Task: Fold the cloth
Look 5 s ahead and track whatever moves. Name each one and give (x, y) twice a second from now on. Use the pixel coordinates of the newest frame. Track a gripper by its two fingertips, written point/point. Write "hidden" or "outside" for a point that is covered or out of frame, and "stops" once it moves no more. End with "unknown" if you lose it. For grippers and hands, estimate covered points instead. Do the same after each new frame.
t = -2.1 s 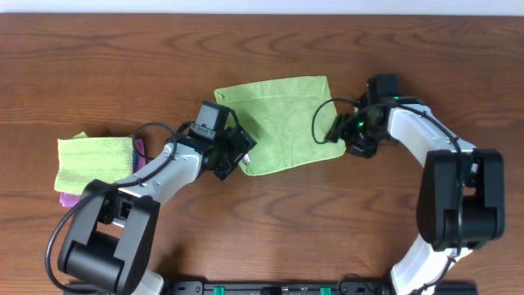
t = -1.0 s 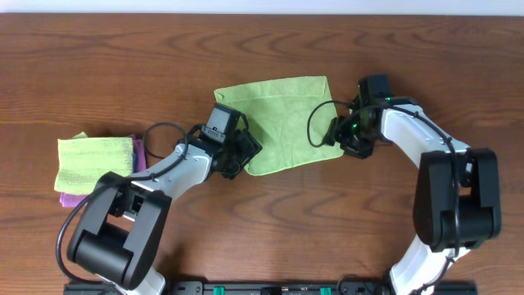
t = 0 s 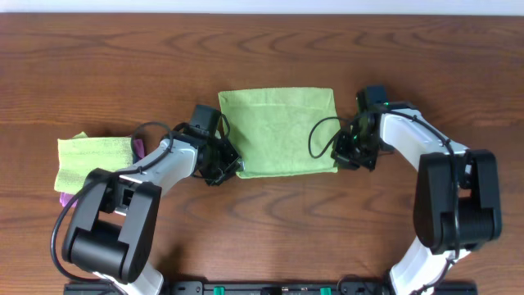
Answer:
green cloth: (281, 132) (282, 147) (281, 155) (281, 150) (280, 140) (280, 136) (280, 133) (280, 132) (280, 131) stops
robot's left gripper: (241, 169)/(241, 169) (240, 191)/(240, 191) (239, 193)/(239, 192) (235, 175)/(236, 175) (232, 157)/(232, 156) (230, 143)/(230, 143) (230, 139)/(231, 138) (227, 131)/(228, 130) (228, 125)/(228, 125) (227, 119)/(228, 119) (226, 118)/(226, 117)
robot's right gripper: (336, 165)/(336, 165) (337, 177)/(337, 177) (338, 185)/(338, 185) (337, 177)/(337, 177) (335, 157)/(335, 157) (334, 141)/(334, 141) (333, 130)/(333, 130) (330, 126)/(330, 126) (332, 120)/(332, 120) (331, 118)/(331, 118) (330, 112)/(331, 112)

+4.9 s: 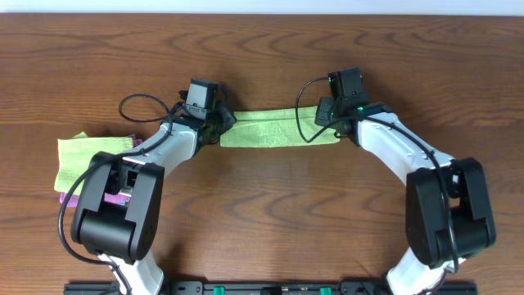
green cloth: (280, 128) (280, 129) (279, 129) (282, 129) (282, 129) (282, 129) (282, 129) (281, 129) (278, 129) (266, 130) (267, 124)
robot's left gripper: (226, 118)/(227, 118) (209, 125)/(234, 106) (210, 120)/(237, 104) (215, 122)/(228, 116) (222, 118)/(223, 118) (233, 124)/(234, 124) (234, 126)/(235, 126) (234, 126)/(235, 126) (232, 128)/(233, 128) stops
robot's right gripper: (331, 112)/(331, 112) (329, 111)/(342, 114) (336, 110)/(359, 118) (338, 115)/(363, 125) (344, 122)/(363, 136) (338, 120)/(355, 137) (327, 128)/(344, 144) (324, 127)/(337, 139) (327, 131)/(327, 131) (303, 135)/(303, 135) (306, 113)/(306, 113)

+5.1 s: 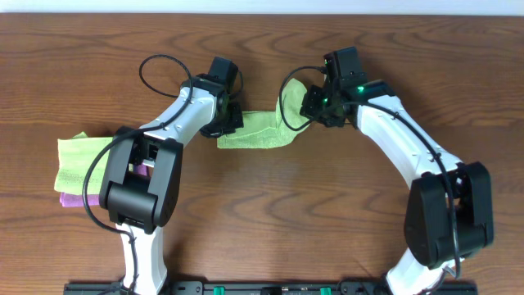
green cloth: (268, 122) (261, 123) (257, 124) (253, 125) (250, 126) (247, 126) (245, 126) (242, 126) (240, 126) stops
robot's left gripper: (228, 129)/(229, 129) (229, 129)/(229, 129) (228, 127)/(229, 127) (224, 111)/(224, 111) (194, 97)/(195, 97) (184, 95)/(185, 95) (177, 95)/(178, 95) (171, 95)/(171, 95) stops
robot's right gripper: (306, 110)/(306, 110) (285, 110)/(285, 110) (284, 110)/(284, 110) (282, 111)/(282, 111) (264, 113)/(264, 113) (249, 114)/(249, 114) (237, 119)/(237, 119) (228, 127)/(228, 127) (220, 127)/(220, 127) (210, 127)/(229, 127) (205, 112)/(227, 112)

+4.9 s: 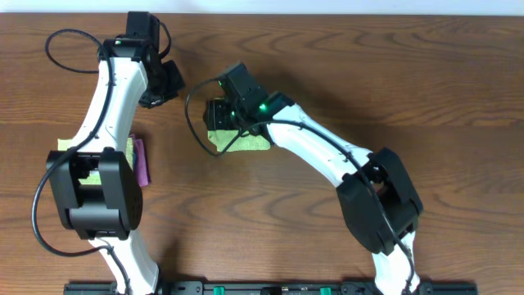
robot's left gripper: (171, 95)/(171, 95) (172, 95)/(172, 94) (178, 95)/(179, 94) (187, 96)/(188, 95) (217, 104)/(218, 103) (216, 124)/(234, 109) (222, 141)/(237, 125) (211, 156)/(226, 137) (216, 159)/(229, 139) (214, 159)/(226, 138) (213, 155)/(225, 135)
robot's right gripper: (204, 116)/(226, 116) (252, 112)/(275, 113) (333, 117)/(359, 116) (364, 178)/(393, 180) (372, 183)/(415, 197) (395, 186)/(437, 208) stops

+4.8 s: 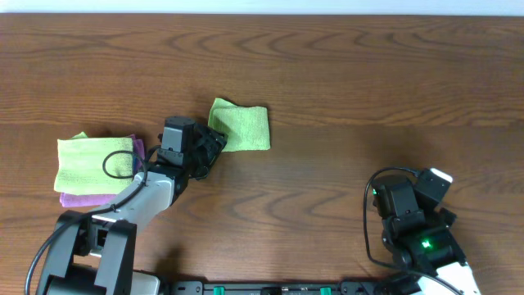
green cloth: (238, 127) (238, 127) (238, 127) (239, 127) (241, 126) (246, 125) (244, 120) (204, 116) (181, 107) (157, 115) (141, 123)
robot's left gripper: (213, 155)/(225, 135) (220, 154)/(233, 135) (219, 155)/(232, 136) (219, 150)/(231, 131) (224, 145)/(227, 140) (233, 138)/(234, 138) (232, 121)/(233, 121) (190, 110)/(191, 110) (168, 103)/(168, 102) (138, 112)/(138, 111) (127, 120)/(127, 119)

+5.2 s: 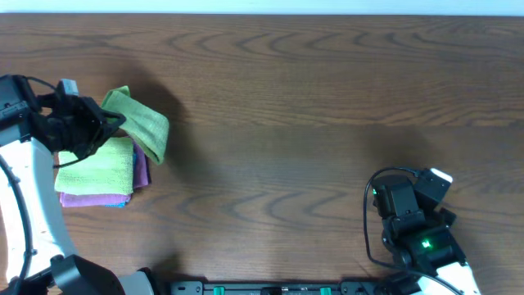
green cloth: (138, 124) (113, 130) (105, 132) (102, 140) (99, 152) (90, 159) (93, 162) stops
robot's left gripper: (122, 119)/(123, 119) (98, 127)/(98, 126) (88, 130)/(88, 129) (85, 143)/(85, 142) (77, 162)/(78, 161) (65, 172)/(65, 171) (67, 178)/(70, 173) (63, 185)/(71, 169) (54, 189)/(66, 164) (59, 181)/(71, 151) (91, 154)/(110, 125)

